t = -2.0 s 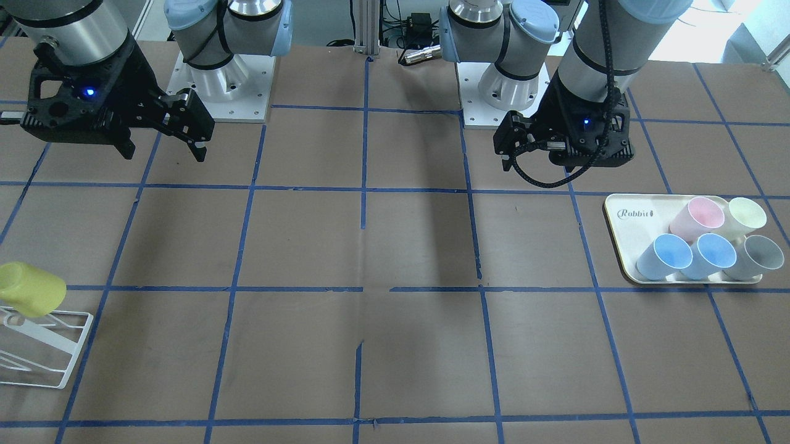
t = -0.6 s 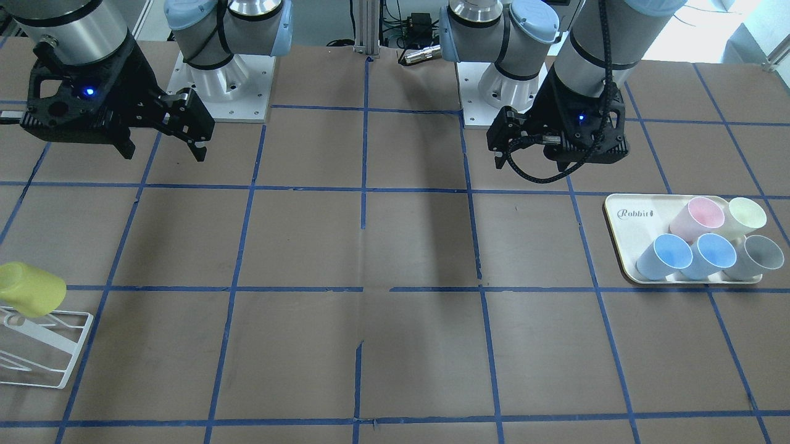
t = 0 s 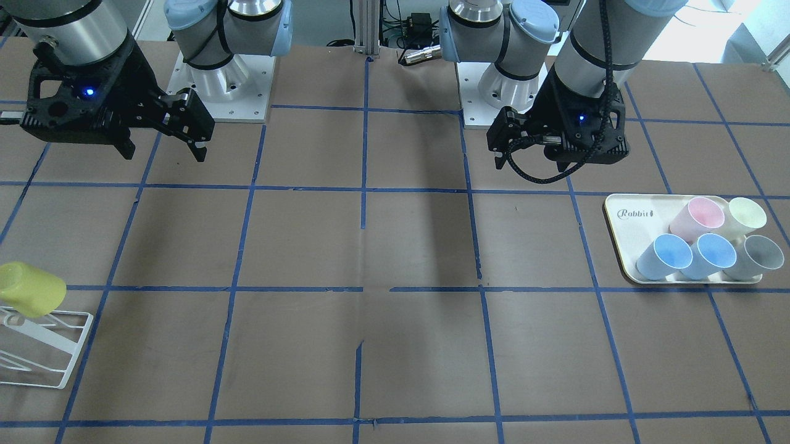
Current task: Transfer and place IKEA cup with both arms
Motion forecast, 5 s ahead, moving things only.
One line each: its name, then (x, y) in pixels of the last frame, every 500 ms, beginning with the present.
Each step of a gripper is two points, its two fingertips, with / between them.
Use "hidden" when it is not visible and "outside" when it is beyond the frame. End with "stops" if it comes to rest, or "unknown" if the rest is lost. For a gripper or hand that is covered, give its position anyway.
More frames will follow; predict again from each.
yellow plastic cup: (28, 289) (28, 289) (28, 289) (28, 289) (28, 289) (29, 290) (29, 288) (16, 265) (4, 243) (44, 211) (91, 179)
robot's right gripper: (200, 156)/(135, 154) (181, 165)/(115, 164) (73, 206)/(7, 204) (19, 248)/outside (34, 267)/outside (46, 277)/outside (42, 280)/(1, 284) (31, 276)/outside outside outside (78, 152)/(47, 169)

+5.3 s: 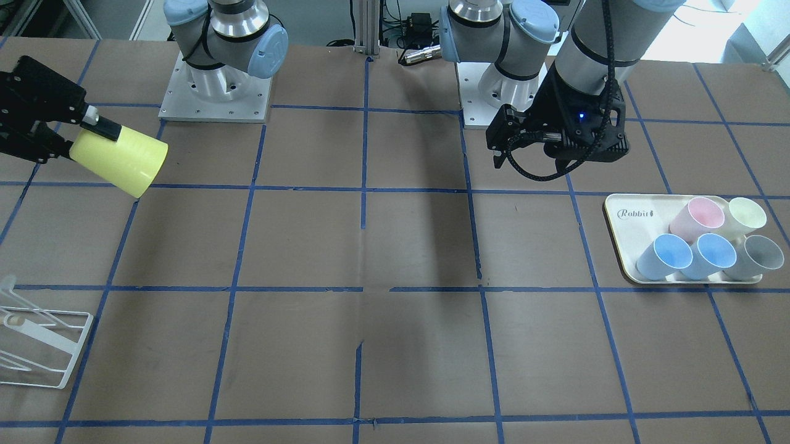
yellow plastic cup: (120, 159) (188, 142) (257, 125) (314, 110) (330, 103) (333, 101) (334, 100) (334, 100) (334, 99) stops
robot's left gripper: (555, 169)/(499, 166) (502, 178)/(450, 163) (436, 150)/(401, 118) (423, 123)/(410, 80) (376, 95)/(362, 46) (352, 78)/(339, 28) (345, 82)/(333, 42) (336, 79)/(326, 49) (333, 77)/(324, 52) (333, 76)/(324, 53) (328, 66)/(326, 62)
robot's right gripper: (123, 134)/(105, 158) (212, 106)/(202, 142) (284, 86)/(276, 127) (311, 78)/(302, 121) (323, 74)/(314, 118) (326, 72)/(317, 117) (326, 73)/(316, 117) (325, 73)/(316, 118) (323, 78)/(313, 123) (321, 76)/(311, 123) (317, 66)/(304, 126)

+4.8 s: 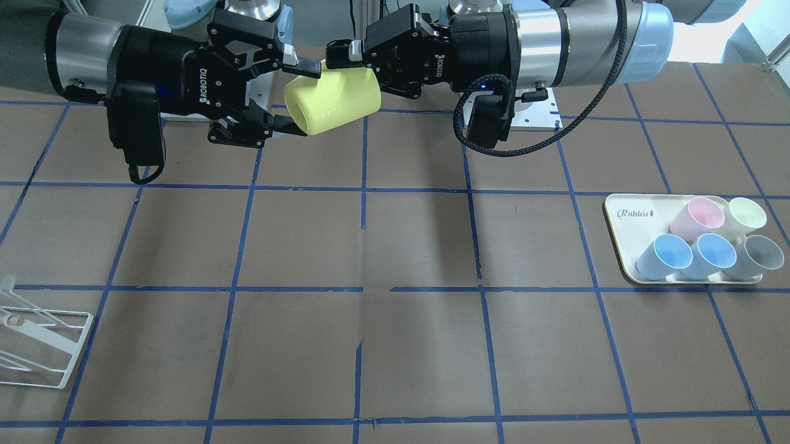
yellow plastic cup: (333, 99) (331, 89) (348, 98) (421, 144) (506, 194) (565, 187) (623, 179) (651, 185) (657, 200) (660, 212) (657, 217)
robot's left gripper: (330, 71)/(325, 57) (328, 64)/(327, 62) (340, 71)/(339, 69) (407, 139)/(406, 138) (495, 187)/(493, 187) (589, 174)/(587, 174) (623, 163)/(621, 163) (640, 182)/(638, 182) (651, 199)/(649, 199) (649, 206)/(647, 206) (649, 212)/(647, 212)
robot's right gripper: (320, 73)/(310, 124) (313, 64)/(297, 127) (296, 79)/(271, 133) (241, 121)/(196, 155) (186, 167)/(124, 175) (228, 196)/(163, 196) (239, 198)/(174, 198) stops

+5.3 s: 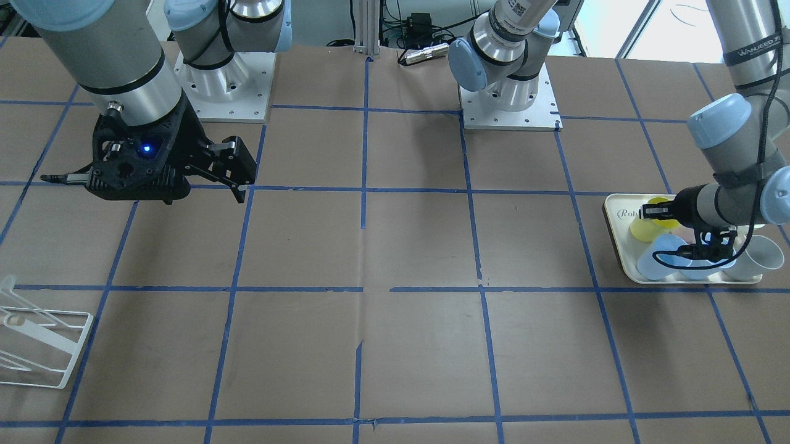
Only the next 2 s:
robot's left gripper: (651, 213)/(642, 213) (669, 205)/(634, 207) (686, 196)/(644, 199) (651, 184)/(596, 187) (600, 156)/(541, 159)

